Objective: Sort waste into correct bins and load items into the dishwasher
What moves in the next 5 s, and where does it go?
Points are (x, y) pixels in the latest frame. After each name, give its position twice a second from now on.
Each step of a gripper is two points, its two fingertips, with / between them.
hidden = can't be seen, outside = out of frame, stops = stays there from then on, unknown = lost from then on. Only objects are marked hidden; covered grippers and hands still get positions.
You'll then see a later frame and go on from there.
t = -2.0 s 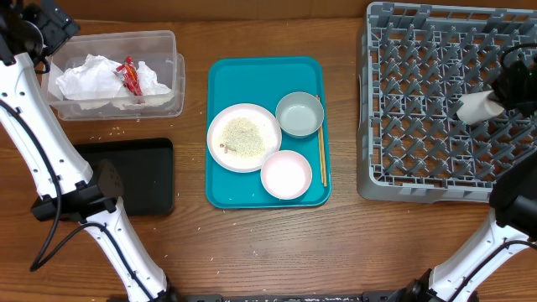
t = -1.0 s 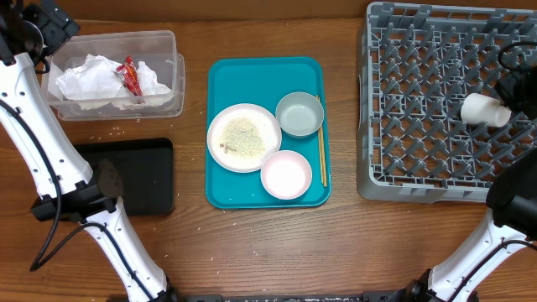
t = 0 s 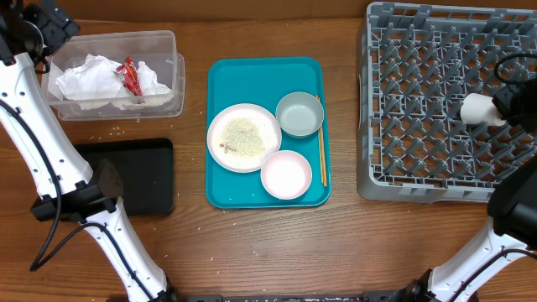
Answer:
white cup: (485, 110) (478, 106) (474, 103) hidden (474, 103) stops
grey bowl: (300, 115) (300, 115) (300, 115) (300, 115) (300, 115) (300, 115) (299, 114) (302, 101) (339, 50) (419, 18) (423, 22)
robot's right gripper: (502, 117)/(502, 117) (486, 100)/(486, 100) (463, 97)/(464, 98) (327, 68)/(360, 68) (265, 114)/(289, 105) (271, 123)/(286, 118) (278, 123)/(280, 122) (274, 109)/(274, 109) (332, 37)/(332, 37) outside (429, 4)/(429, 4)

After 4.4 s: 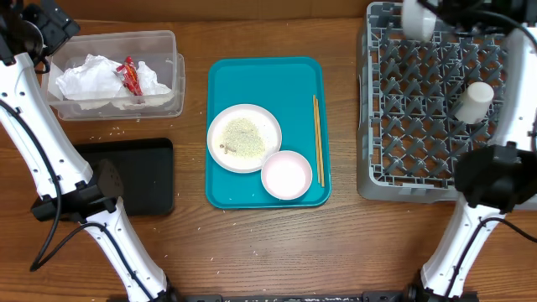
grey bowl: (419, 17) (422, 21) (426, 25) (427, 27) (436, 31) (441, 55) (441, 60) stops
robot's right gripper: (418, 2)/(418, 2) outside (432, 10)/(432, 10) (436, 9)/(436, 9) (460, 10)/(459, 18) (498, 18)/(500, 31) (381, 45)/(392, 51) (263, 138)/(300, 127) (254, 194)/(289, 173) (268, 202)/(289, 186) (273, 203)/(288, 190)

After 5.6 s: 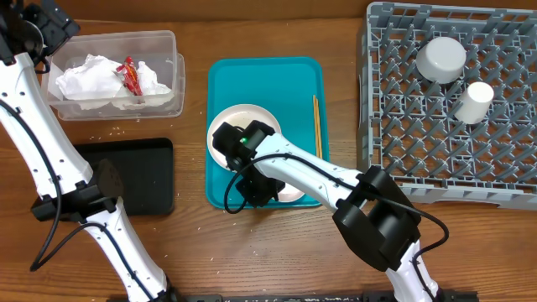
pink bowl: (284, 178) (284, 179) (312, 113) (401, 72) (423, 83) (431, 99) (435, 111) (440, 111) (433, 121) stops
robot's right gripper: (266, 204)/(273, 198) (271, 198)/(271, 198) (286, 127)/(286, 127) (382, 71)/(382, 71) (424, 68)/(424, 68) (431, 86)/(431, 86) (437, 106)/(437, 106) (450, 96)/(450, 97) (437, 109)/(437, 109) stops

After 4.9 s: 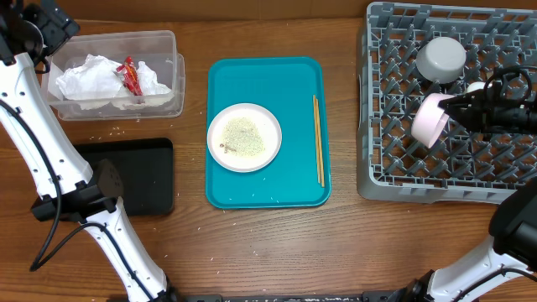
pink bowl: (431, 120) (420, 121) (429, 122) (429, 123) (428, 125) (429, 128) (441, 117) (439, 120) (432, 121) (427, 114) (427, 114)
robot's right gripper: (438, 106)/(438, 107) (438, 105)/(438, 105) (425, 103)/(427, 106) (398, 113)/(414, 118) (401, 119)/(412, 122) (408, 118)/(408, 118) (438, 99)/(438, 99) (437, 108)/(437, 108) (450, 109)/(450, 114) (474, 104)/(474, 111) (411, 102)/(422, 108)

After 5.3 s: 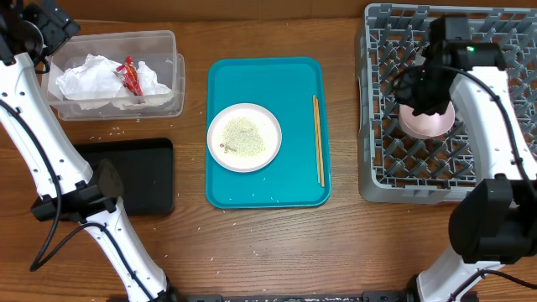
pink bowl: (427, 114) (425, 114) (434, 114) (443, 114) (436, 118) (439, 126) (450, 133) (455, 153) (456, 162) stops
robot's right gripper: (398, 102)/(412, 107) (392, 110)/(404, 114) (404, 114)/(404, 114) (427, 100)/(427, 100) (434, 108)/(434, 108) (446, 112)/(446, 113) (458, 118)/(459, 123) (499, 143)/(505, 152) (454, 122)/(460, 127) (340, 96)/(358, 99) (308, 125)/(321, 123)

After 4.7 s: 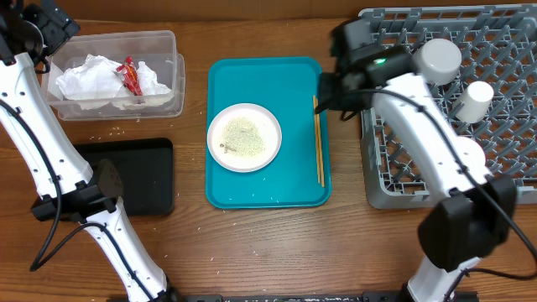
wooden chopstick: (316, 139) (316, 139) (316, 139) (316, 139) (316, 139) (314, 139) (343, 109) (373, 79) (385, 76) (378, 99) hidden
robot's right gripper: (321, 105)/(338, 105) (305, 133)/(316, 132) (304, 137)/(317, 135) (306, 136)/(318, 134) (307, 135)/(319, 132) (308, 136)/(317, 134) (312, 136)/(313, 136) (345, 68)/(345, 68) (391, 61)/(391, 61) (373, 73)/(389, 73) (327, 87)/(341, 85)

